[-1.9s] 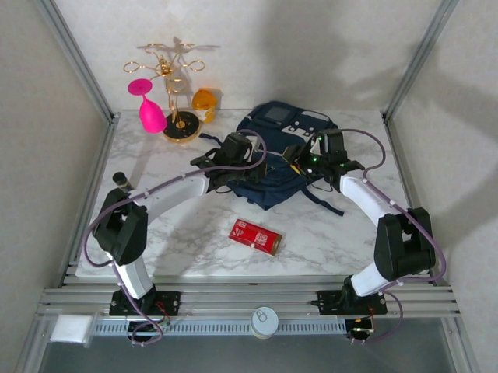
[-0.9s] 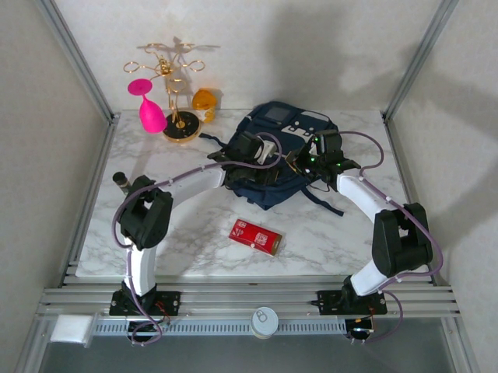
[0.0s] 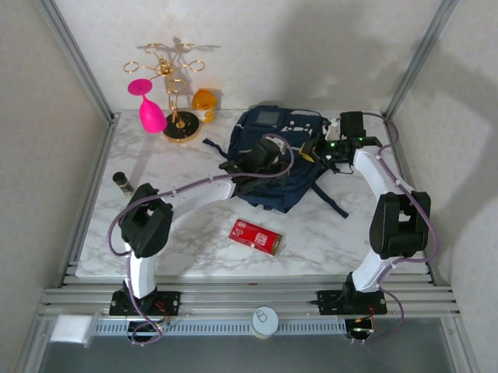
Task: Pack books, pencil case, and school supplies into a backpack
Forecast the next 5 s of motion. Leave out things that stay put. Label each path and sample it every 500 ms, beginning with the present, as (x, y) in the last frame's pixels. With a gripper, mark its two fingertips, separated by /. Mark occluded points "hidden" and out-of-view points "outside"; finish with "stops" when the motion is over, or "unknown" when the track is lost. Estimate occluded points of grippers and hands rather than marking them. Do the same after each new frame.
navy blue backpack: (277, 158) (279, 158) (279, 159) (282, 160) (286, 162) stops
red pen box: (255, 237) (255, 237) (255, 237) (255, 237) (255, 237) (255, 237) (255, 237) (255, 237) (253, 236) (264, 220) (284, 194)
left gripper: (287, 176)/(286, 179) (293, 178)/(290, 184) (282, 183)/(280, 188) (271, 180)/(269, 185) (261, 179)/(260, 183) (249, 190)/(246, 201) (244, 222)/(241, 234) (237, 223)/(235, 236) (234, 224)/(232, 236) (240, 207)/(237, 220) (249, 178)/(247, 192)
right gripper: (300, 152)/(303, 155) (296, 158)/(300, 162) (297, 159)/(300, 163) (301, 158)/(304, 162) (307, 157)/(310, 161) (303, 171)/(316, 182) (281, 233)/(298, 241) (272, 233)/(291, 243) (268, 233)/(280, 241) (280, 220)/(287, 226) (301, 198)/(305, 203)

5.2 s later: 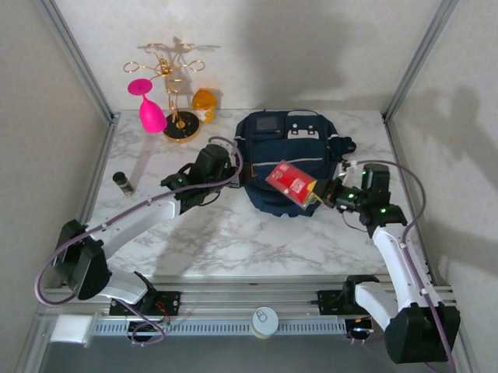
navy blue backpack: (286, 162) (286, 162) (286, 162) (286, 162) (284, 164) (272, 174) (269, 173) stops
red pen box: (293, 184) (306, 184) (319, 184) (332, 183) (300, 179) (279, 172) (281, 171) (277, 169) (272, 167) stops
left gripper: (252, 167)/(251, 181) (261, 166)/(259, 176) (269, 164)/(268, 171) (278, 162)/(276, 166) (271, 165)/(270, 169) (257, 173)/(256, 176) (258, 173)/(257, 176) (260, 175)/(258, 178) (262, 176)/(261, 180) stops
right gripper: (310, 190)/(313, 194) (322, 189)/(325, 193) (335, 189)/(337, 193) (347, 188)/(349, 192) (316, 180)/(319, 184) (294, 168)/(298, 174) (301, 168)/(311, 177) (297, 171)/(303, 177) (291, 167)/(294, 171) (293, 180)/(296, 183) (293, 173)/(297, 177)

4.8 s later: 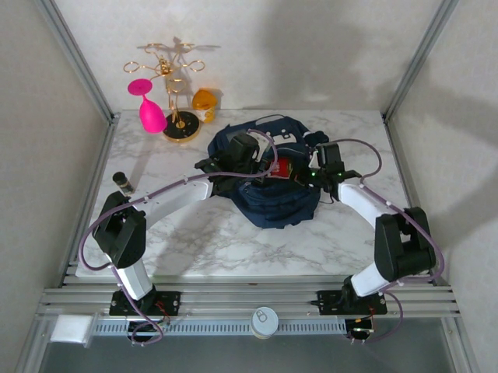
navy blue backpack: (268, 171) (268, 171) (273, 169) (279, 170) (283, 171) (283, 171) (283, 171) (283, 171) (281, 170) (279, 169) (275, 168)
left gripper: (263, 176)/(261, 180) (266, 176)/(265, 180) (289, 176)/(286, 186) (279, 169)/(280, 181) (272, 166)/(275, 178) (273, 173)/(276, 183) (271, 176)/(274, 185) (269, 176)/(272, 184) (265, 173)/(268, 181) (261, 171)/(264, 177) (260, 176)/(263, 182)
right gripper: (293, 176)/(296, 180) (294, 168)/(298, 173) (328, 174)/(331, 179) (312, 181)/(317, 186) (297, 191)/(303, 197) (285, 210)/(291, 215) (282, 210)/(288, 214) (279, 210)/(285, 213) (282, 209)/(287, 212) (285, 208)/(289, 211) (280, 208)/(285, 210)

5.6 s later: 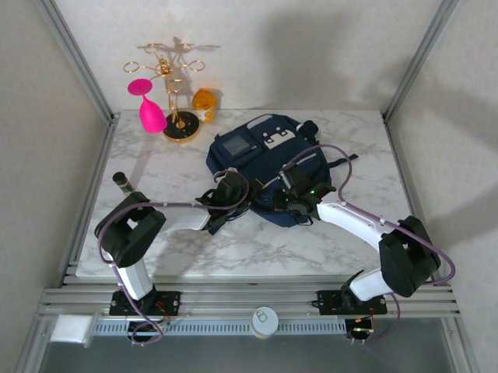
navy blue backpack: (271, 167) (265, 167) (258, 169) (258, 168) (258, 168) (258, 167) (258, 166) stops
left gripper: (258, 183)/(261, 187) (248, 177)/(251, 182) (228, 167)/(231, 173) (231, 172)/(231, 179) (233, 177)/(231, 186) (236, 183)/(231, 193) (231, 174)/(229, 180) (232, 171)/(230, 177) (224, 160)/(226, 170) (178, 167)/(184, 180) (128, 196)/(135, 208)
right gripper: (275, 207)/(279, 209) (281, 199)/(285, 200) (280, 197)/(284, 198) (277, 199)/(281, 200) (274, 201)/(278, 202) (272, 203)/(275, 204) (283, 189)/(287, 190) (285, 183)/(289, 185) (296, 179)/(300, 182) (318, 182)/(324, 187) (331, 189)/(338, 194)

